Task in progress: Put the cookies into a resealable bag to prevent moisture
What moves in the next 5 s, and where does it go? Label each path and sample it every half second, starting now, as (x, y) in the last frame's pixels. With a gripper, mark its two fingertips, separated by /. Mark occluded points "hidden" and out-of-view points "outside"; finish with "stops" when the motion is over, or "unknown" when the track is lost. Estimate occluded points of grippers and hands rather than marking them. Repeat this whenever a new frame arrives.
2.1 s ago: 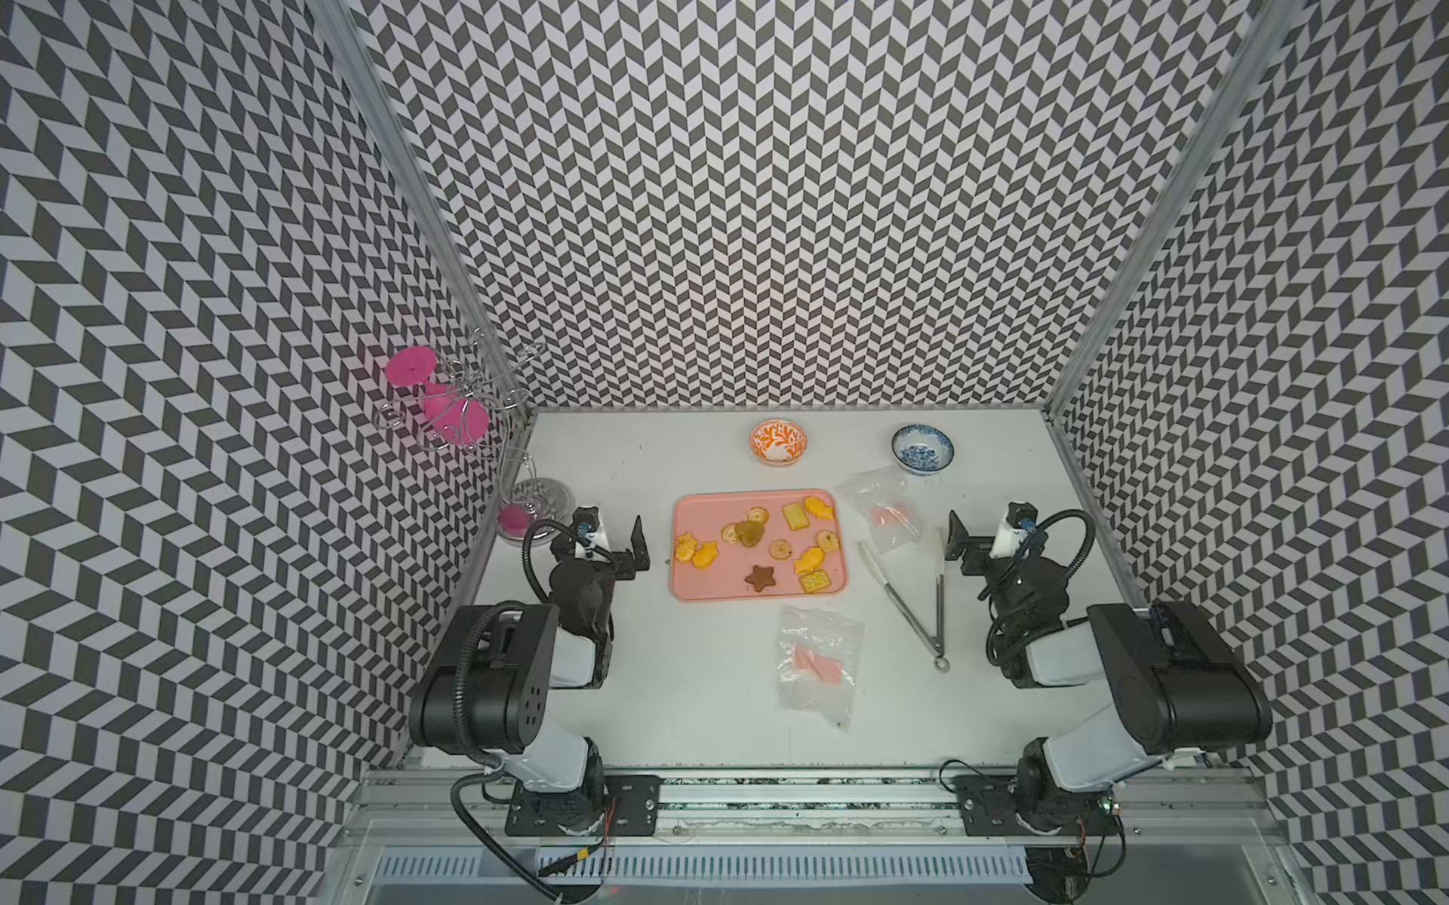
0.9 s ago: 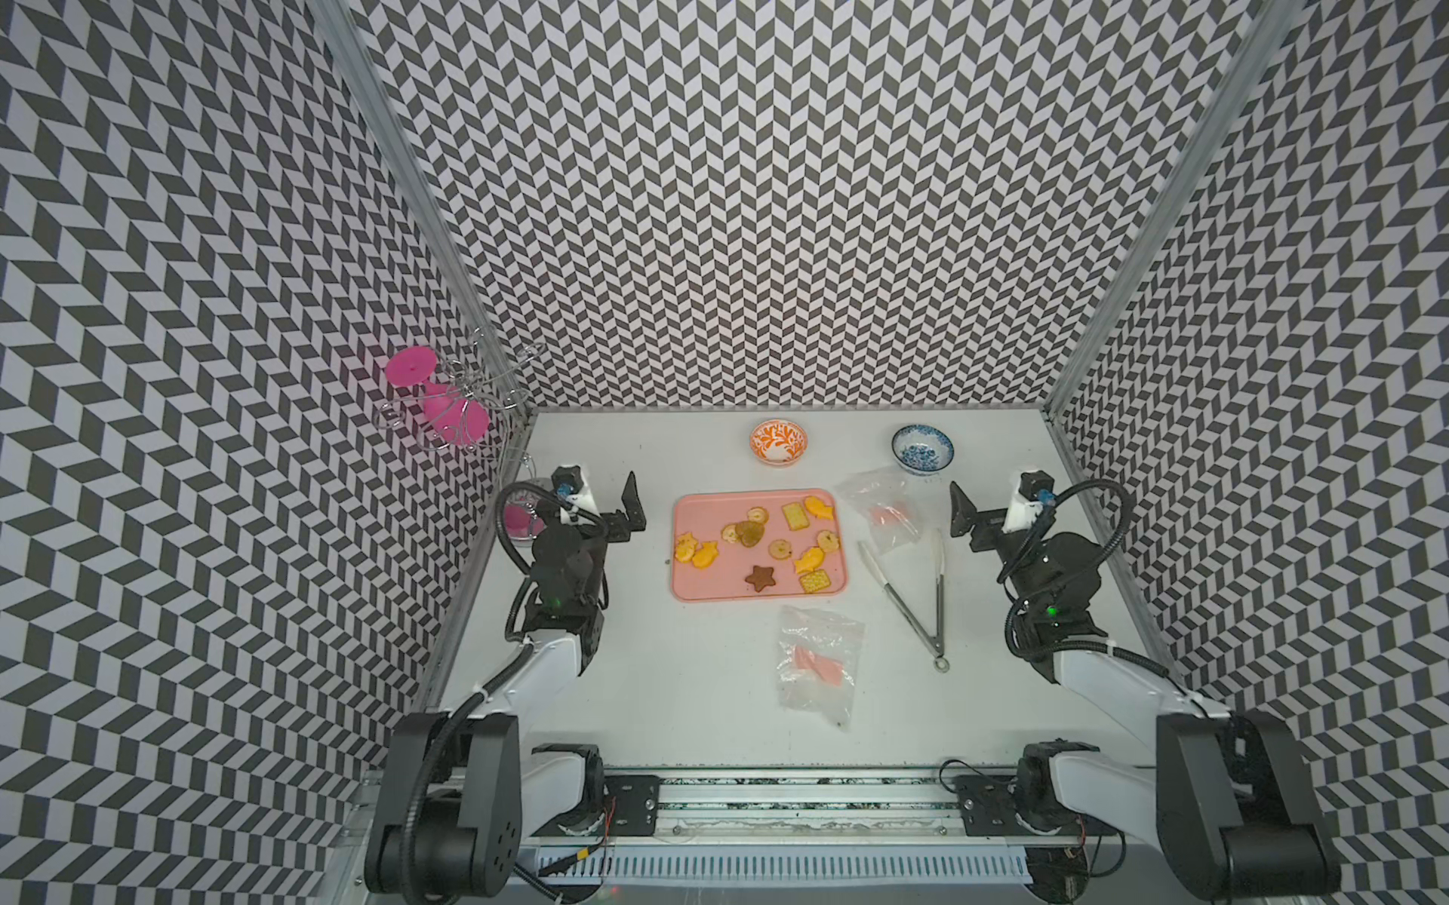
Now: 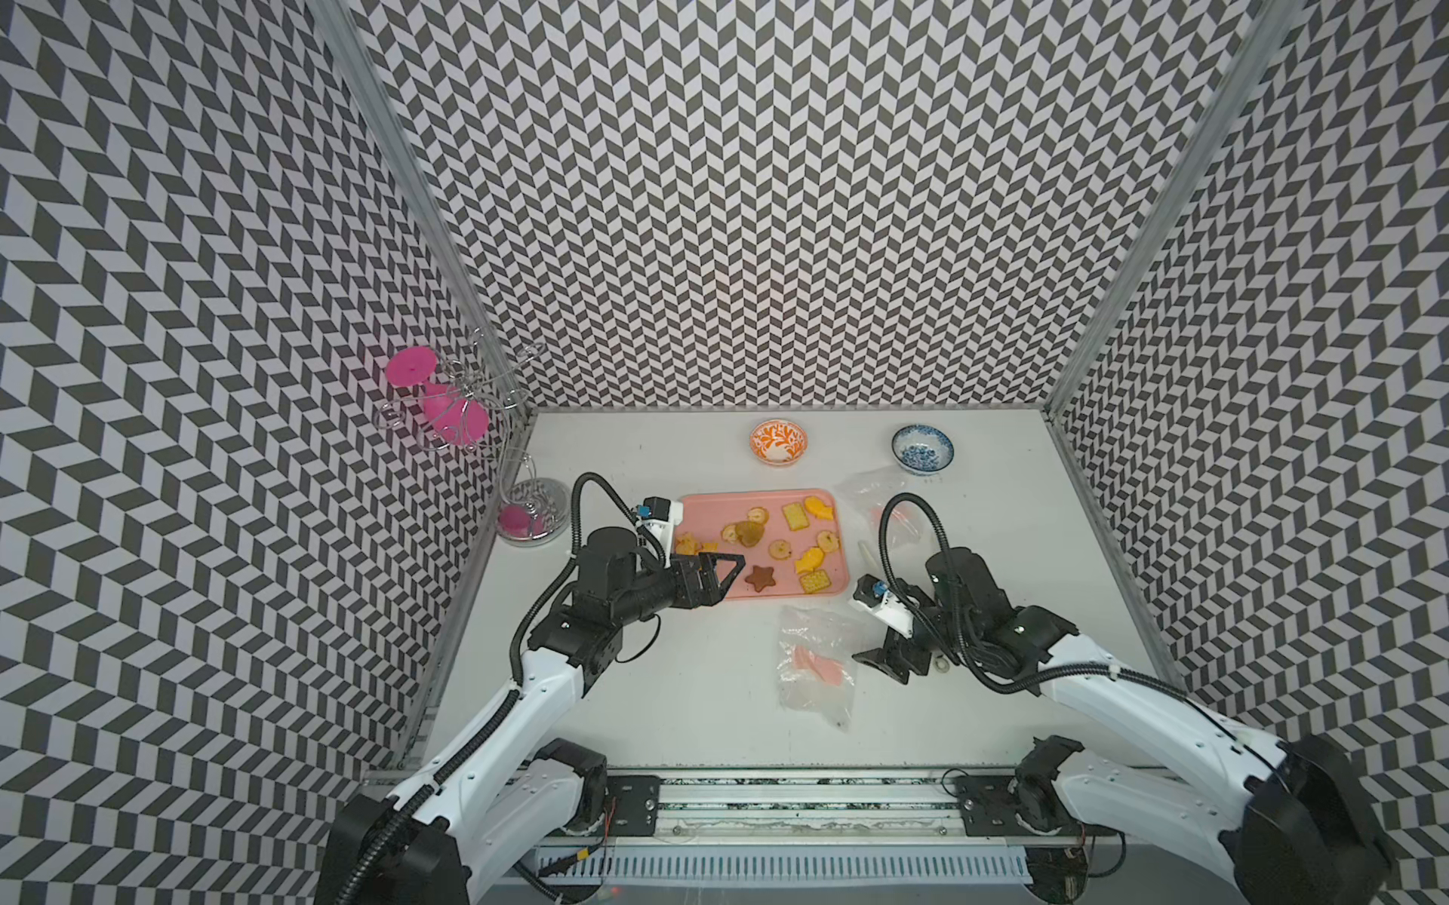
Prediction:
clear resealable bag: (817, 663) (817, 663) (811, 661) (777, 647) (759, 642) (757, 629) (760, 619) (764, 610) (767, 601) stops
left gripper: (745, 559)/(729, 591) (745, 568)/(729, 597) (745, 572)/(729, 600) (756, 572)/(742, 601) (755, 581)/(743, 603) (750, 591)/(745, 604) stops
right gripper: (851, 656)/(872, 620) (835, 643)/(851, 615) (829, 629)/(835, 622) (804, 616)/(811, 609) (786, 633)/(789, 621) (776, 650)/(777, 635) (770, 634)/(772, 622) (764, 609)/(768, 601) (771, 604)/(775, 597) (772, 598)/(777, 592) (777, 592)/(781, 585)

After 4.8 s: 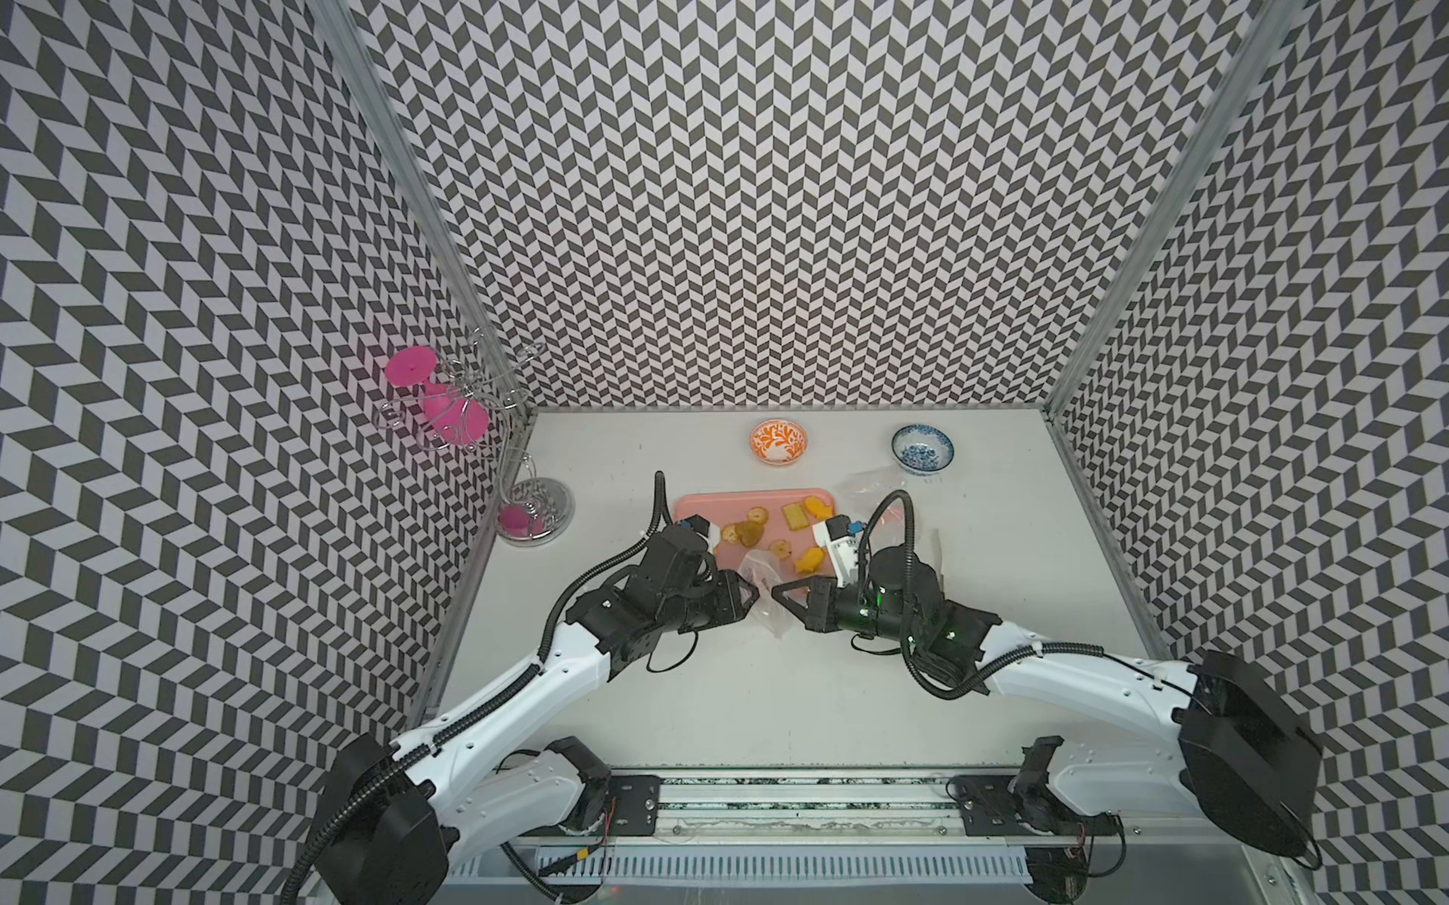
clear resealable bag: (770, 593) (764, 595) (749, 608) (748, 616) (747, 624) (745, 628) (749, 645) (737, 648) stops
left gripper: (758, 591)/(754, 600) (749, 606)/(747, 615) (732, 622)/(730, 631) (735, 619)/(732, 627) (739, 616)/(735, 624) (740, 619)/(736, 626) (740, 643)/(736, 650) stops
right gripper: (770, 593)/(774, 586) (780, 594)/(785, 587) (768, 608)/(772, 601) (769, 616)/(773, 609) (769, 624)/(774, 617) (768, 627)/(773, 620) (773, 621)/(777, 614) (769, 627)/(773, 619) (846, 615)/(851, 589) (900, 613)/(905, 574) (889, 623)/(902, 588)

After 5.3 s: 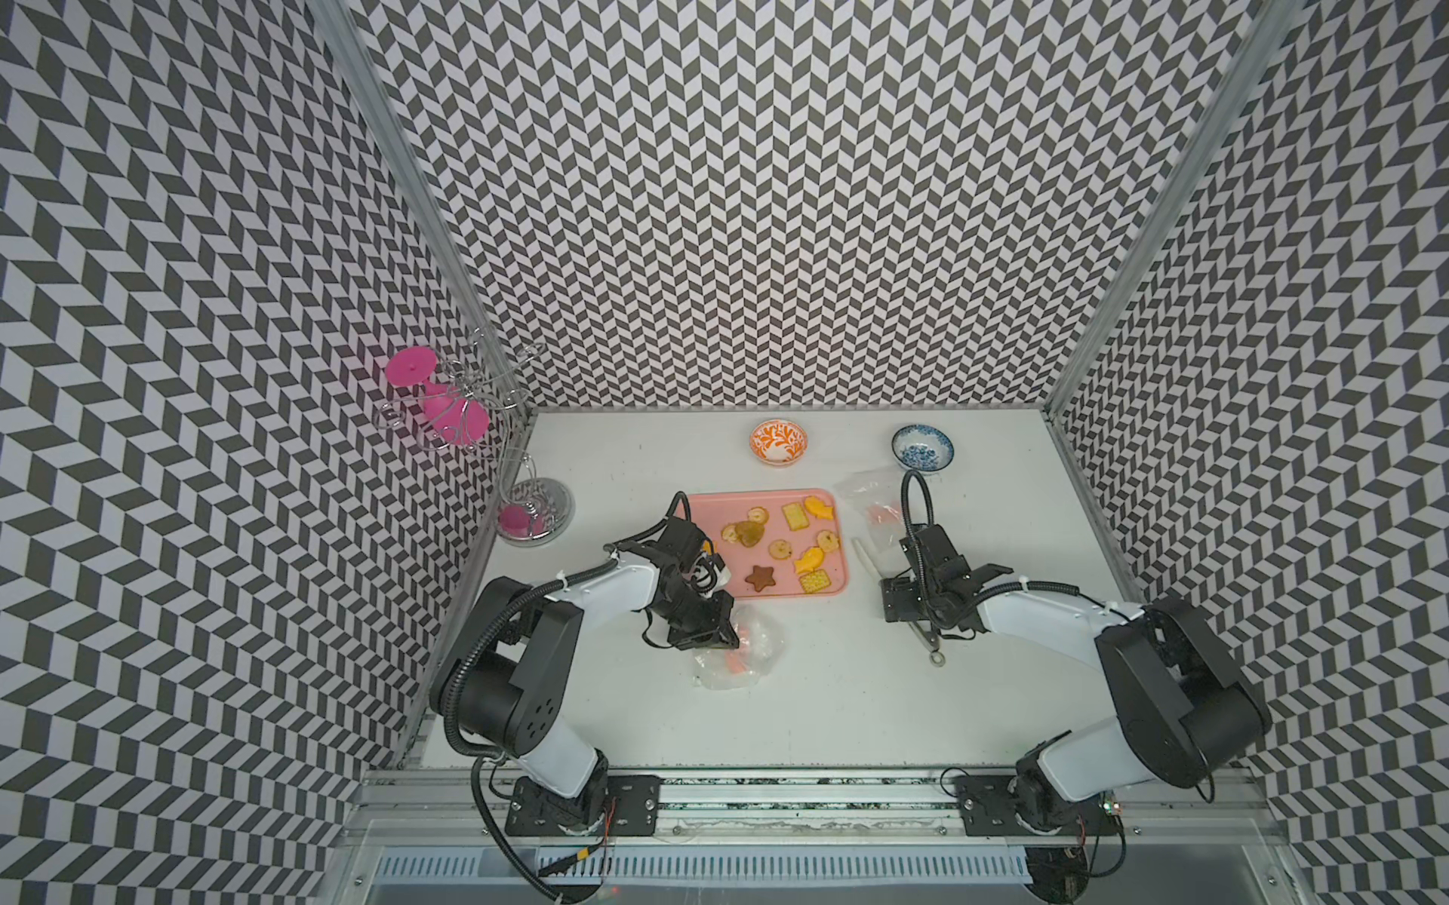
metal tongs with white tips: (906, 593) (916, 602) (925, 610) (905, 590) (860, 585) (826, 590) (815, 584) (815, 585) (815, 582) (811, 603) (808, 624)
left gripper: (740, 643)/(736, 647) (741, 646)/(737, 650) (743, 649)/(738, 654) (738, 647)/(734, 652) (737, 642)/(732, 647) (734, 640)/(729, 645) (733, 640)/(729, 645) (734, 639)/(729, 644) (736, 632)/(731, 637) (735, 622)/(730, 626) (734, 611)/(730, 616)
right gripper: (885, 618)/(910, 591) (897, 625)/(920, 601) (909, 633)/(930, 612) (895, 612)/(916, 594) (856, 603)/(875, 585) (824, 606)/(836, 584) (810, 600)/(824, 577) (809, 601)/(822, 579) (810, 598)/(824, 580) (808, 619)/(822, 600) (805, 640)/(821, 620)

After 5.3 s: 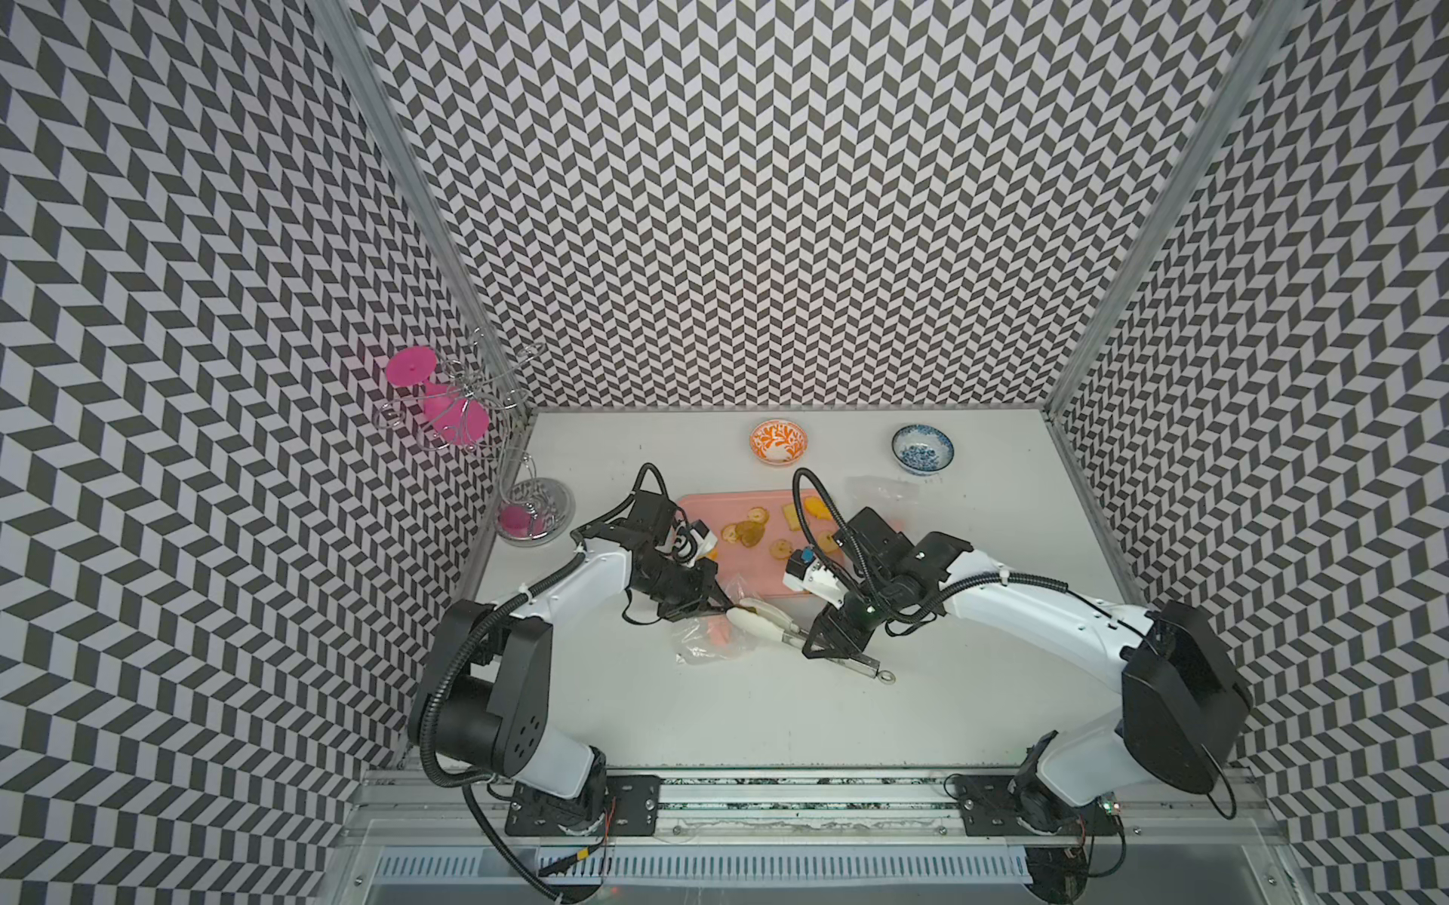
metal tongs with white tips: (806, 638) (804, 632) (820, 593) (842, 571) (862, 583) (856, 579) (838, 579) (833, 575) (826, 575) (819, 608) (810, 618)
brown star cookie: (738, 609) (731, 618) (740, 629) (714, 651) (704, 656) (704, 656) (704, 656) (704, 656) (704, 649) stops
yellow fish-shaped cookie: hidden hidden (811, 559) (811, 559) (811, 559) (811, 559) (801, 559) (790, 561) (770, 556) (758, 593) (746, 615)
right gripper: (804, 654)/(820, 633) (800, 650)/(814, 626) (817, 611)/(829, 586) (836, 589)/(851, 566) (854, 600)/(869, 579) (847, 595)/(865, 575) (831, 595)/(849, 575) (829, 588)/(844, 572) (820, 585)/(836, 569) (812, 617)/(828, 603) (803, 631)/(819, 612)

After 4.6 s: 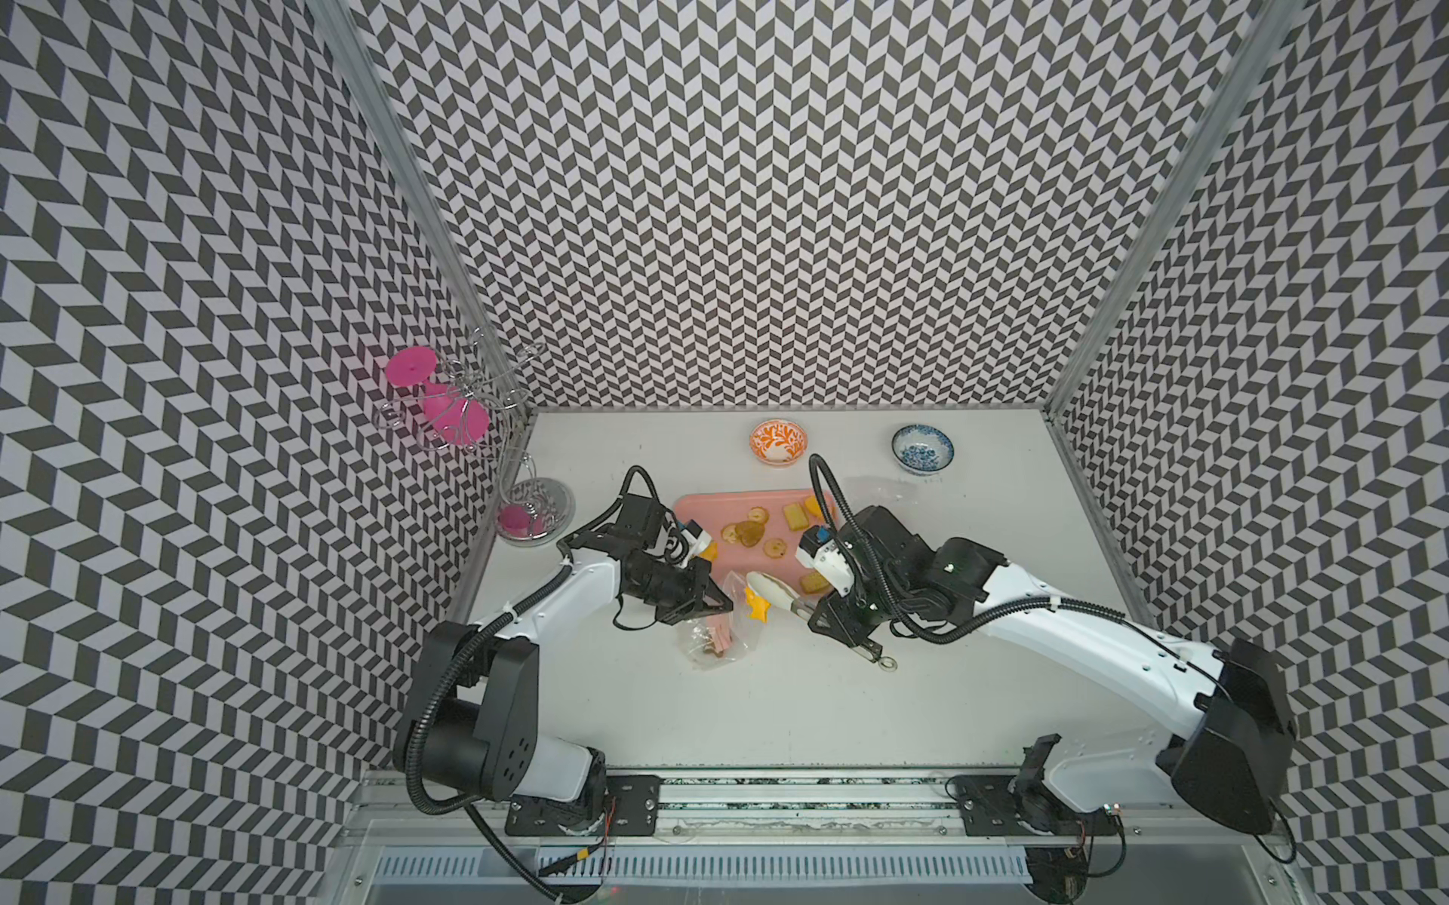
metal tongs with white tips: (817, 618) (808, 618) (842, 556) (839, 573) (828, 575) (815, 575) (814, 576) (814, 587) (808, 630) (835, 600) (828, 577)
yellow fish-shaped cookie: (756, 604) (743, 617) (731, 622) stops
round golden cookie: (774, 548) (774, 548) (774, 548) (774, 548) (774, 548) (774, 548) (771, 542) (773, 572) (801, 724) (826, 753) (826, 753)
right gripper: (811, 627)/(826, 613) (801, 632)/(817, 611) (833, 569)/(851, 551) (828, 584)/(848, 566) (817, 588)/(837, 570) (806, 588)/(826, 572) (807, 588)/(823, 575) (808, 600)/(826, 586) (805, 643)/(821, 628) (826, 612)/(844, 598) (819, 590)/(838, 576)

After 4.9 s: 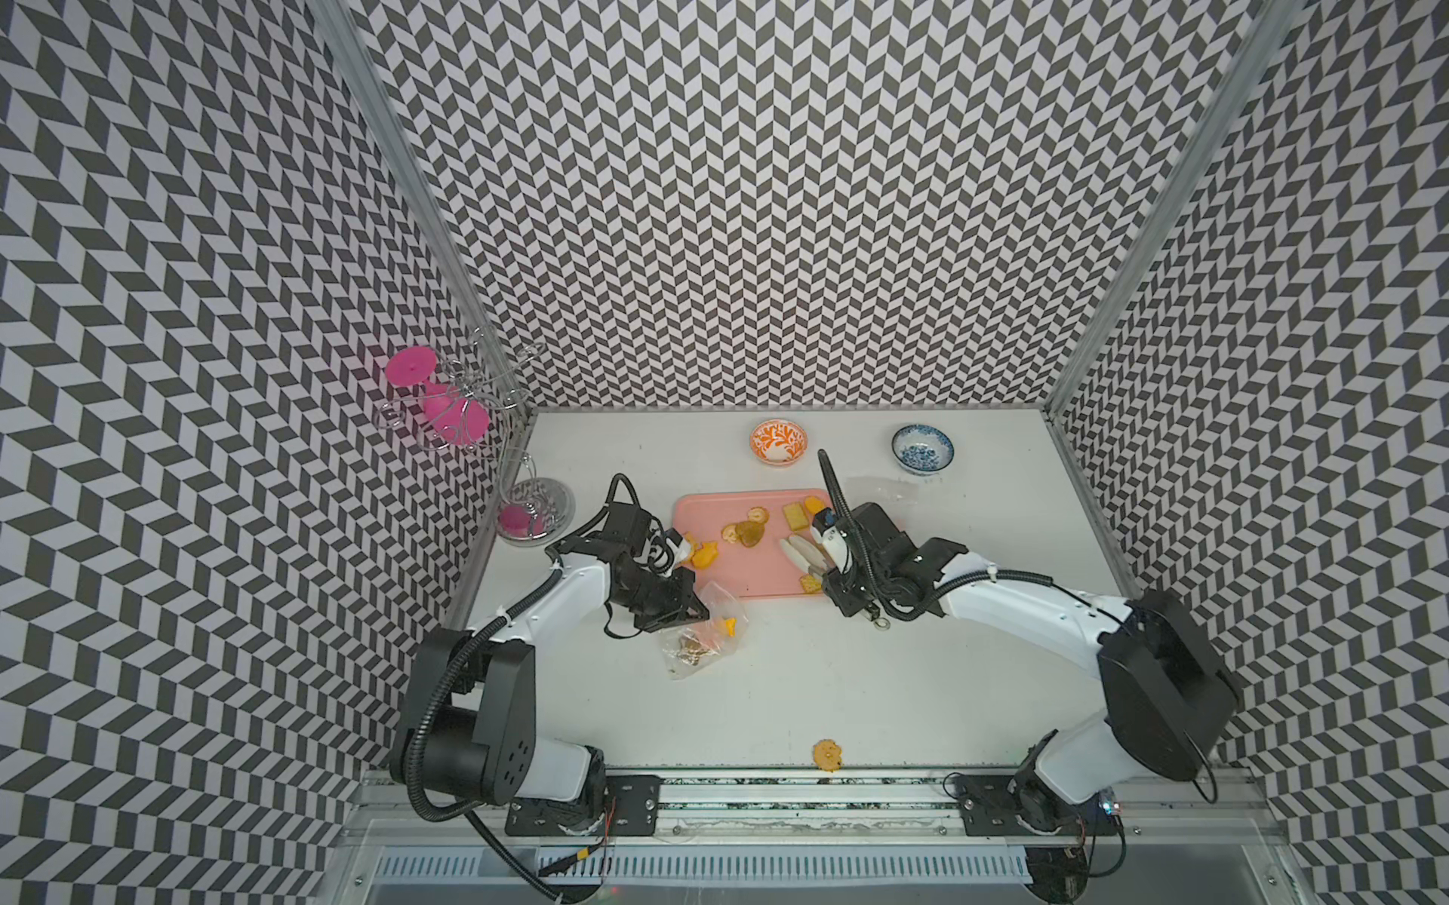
metal tongs with white tips: (833, 577) (806, 579) (797, 586) (798, 572) (793, 562) (792, 561) (796, 591) (787, 629) (798, 601) (809, 558) (792, 548)
brown heart cookie: (747, 534) (747, 534) (747, 534) (747, 534) (746, 533) (750, 532) (749, 561) (732, 609) stops
right gripper: (824, 588)/(842, 575) (799, 597)/(820, 581) (797, 606)/(815, 591) (795, 590)/(815, 572) (789, 576)/(806, 557) (789, 575)/(805, 557) (795, 607)/(810, 588) (789, 648)/(802, 625) (797, 620)/(811, 596) (806, 575)/(822, 554) (788, 561)/(806, 543)

